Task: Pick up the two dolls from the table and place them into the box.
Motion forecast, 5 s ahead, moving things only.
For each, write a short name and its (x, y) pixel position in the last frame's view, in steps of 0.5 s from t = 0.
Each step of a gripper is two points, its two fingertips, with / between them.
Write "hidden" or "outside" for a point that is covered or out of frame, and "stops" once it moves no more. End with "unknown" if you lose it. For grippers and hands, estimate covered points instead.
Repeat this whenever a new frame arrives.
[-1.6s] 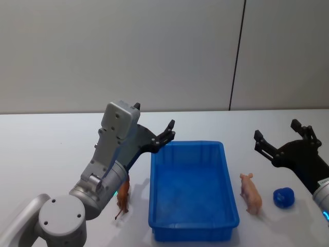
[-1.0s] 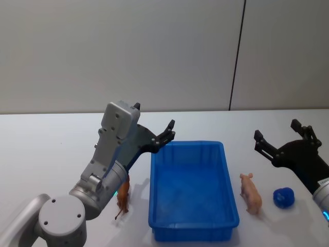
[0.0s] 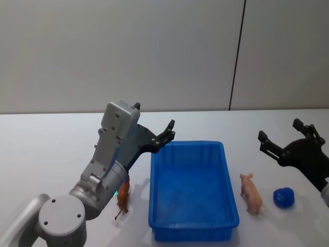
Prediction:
blue round toy: (284, 198) (284, 198) (284, 198) (284, 198) (283, 197) (282, 195) (280, 178) (264, 173) (238, 182) (212, 191) (193, 198)
robot's right gripper: (261, 136)/(294, 124) (275, 154)/(306, 142) (278, 184)/(307, 171) (271, 202)/(298, 188) (268, 204)/(288, 192) (275, 197)/(283, 192) (277, 182)/(283, 178) (268, 149)/(273, 146) (234, 143)/(237, 140) (200, 163)/(207, 157) (184, 174)/(201, 159)

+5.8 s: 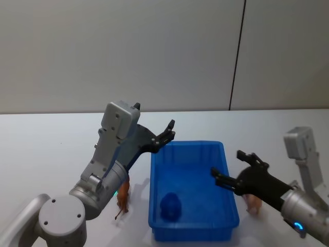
pink toy pig: (251, 194) (251, 194) (251, 194) (251, 194) (251, 194) (251, 186) (251, 167) (245, 156) (220, 177) (195, 197) (195, 200)
robot's right gripper: (213, 172)/(238, 156) (237, 179)/(262, 164) (247, 189)/(273, 174) (249, 202)/(275, 188) (244, 205)/(267, 193) (246, 202)/(257, 196) (249, 188)/(259, 183) (245, 157)/(255, 151) (220, 151)/(230, 145) (199, 166)/(219, 151) (205, 167)/(231, 149)

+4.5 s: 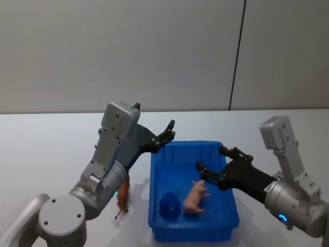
brown toy lion: (122, 189) (122, 189) (122, 189) (122, 189) (122, 189) (122, 189) (122, 189) (122, 189) (121, 188) (121, 185) (120, 162)
robot's left gripper: (138, 104)/(171, 121) (138, 104)/(171, 121) (138, 104)/(171, 121) (128, 113)/(162, 127) (110, 137)/(144, 147) (102, 160)/(135, 169) (100, 174)/(132, 184) (103, 182)/(133, 193) (108, 189)/(129, 197) (113, 191)/(122, 195) (111, 169)/(121, 173)
robot's right gripper: (199, 166)/(219, 151) (205, 167)/(231, 149) (232, 169)/(258, 152) (242, 170)/(269, 153) (245, 170)/(272, 153) stops

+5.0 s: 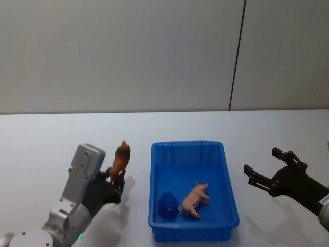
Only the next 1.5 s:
brown toy lion: (120, 162) (134, 134) (164, 136) (189, 169)
robot's left gripper: (111, 169)/(121, 173) (124, 142)/(134, 146) (152, 137)/(162, 142) (163, 139)/(182, 151)

